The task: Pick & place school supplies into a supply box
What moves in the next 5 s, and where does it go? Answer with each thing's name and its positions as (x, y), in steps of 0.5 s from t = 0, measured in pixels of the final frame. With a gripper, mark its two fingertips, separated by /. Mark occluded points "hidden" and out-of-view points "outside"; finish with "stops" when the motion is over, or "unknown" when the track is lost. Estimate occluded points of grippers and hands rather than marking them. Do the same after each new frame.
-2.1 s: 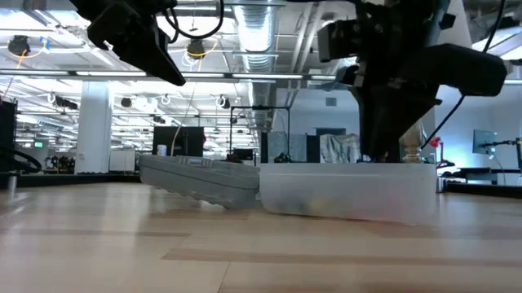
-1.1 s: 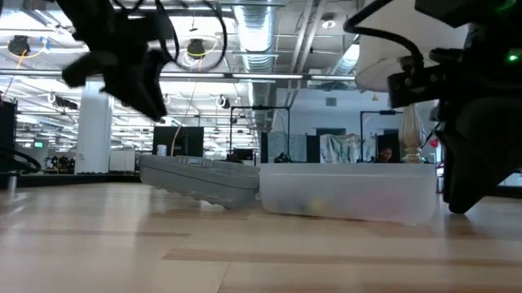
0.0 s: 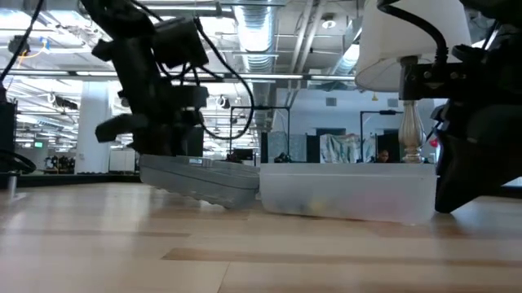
translucent plastic supply box: (348, 192) (348, 192) (348, 192) (342, 192) (327, 191) (313, 191) (298, 190) (284, 189) (275, 189) stops
gray hinged box lid: (201, 180) (201, 180) (201, 179) (206, 166) (216, 137) (226, 108) (242, 111) (263, 136) (275, 152) stops
robot's left gripper: (185, 175)/(178, 178) (193, 190)/(186, 194) (203, 186)/(196, 189) (208, 161)/(201, 163) (228, 115)/(221, 116) (243, 93)/(236, 93) (255, 91)/(248, 92) (253, 110)/(246, 110) (249, 113)/(242, 113) (237, 122)/(229, 123) (238, 122)/(231, 123)
robot's right gripper: (439, 221)/(434, 211) (430, 221)/(425, 211) (426, 219)/(422, 209) (422, 218)/(418, 208) (412, 215)/(408, 205) (384, 208)/(381, 198) (332, 195)/(332, 187) (360, 186)/(359, 178) (308, 107)/(307, 104) (301, 146)/(300, 144) (304, 149)/(303, 147)

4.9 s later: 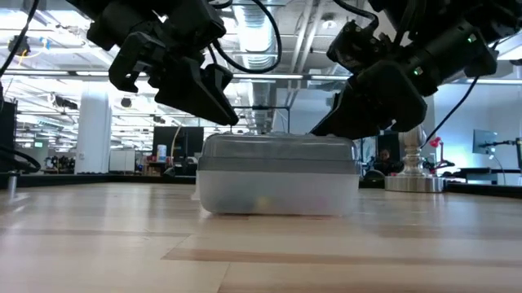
robot's left gripper: (238, 123)/(231, 123) (242, 117)/(236, 117) (220, 0)/outside outside outside (151, 36)/(148, 34) (143, 52)/(139, 49) (137, 58)/(132, 56) (134, 58)/(128, 57) (136, 63)/(130, 61) (136, 67)/(131, 66)
robot's right gripper: (306, 152)/(305, 150) (303, 118)/(299, 116) (311, 39)/(308, 41) (350, 13)/(344, 16) (358, 24)/(352, 27) (379, 53)/(375, 56) (392, 63)/(386, 66) (402, 65)/(394, 67) (417, 64)/(408, 66) (417, 70)/(409, 73) (416, 70)/(408, 74)

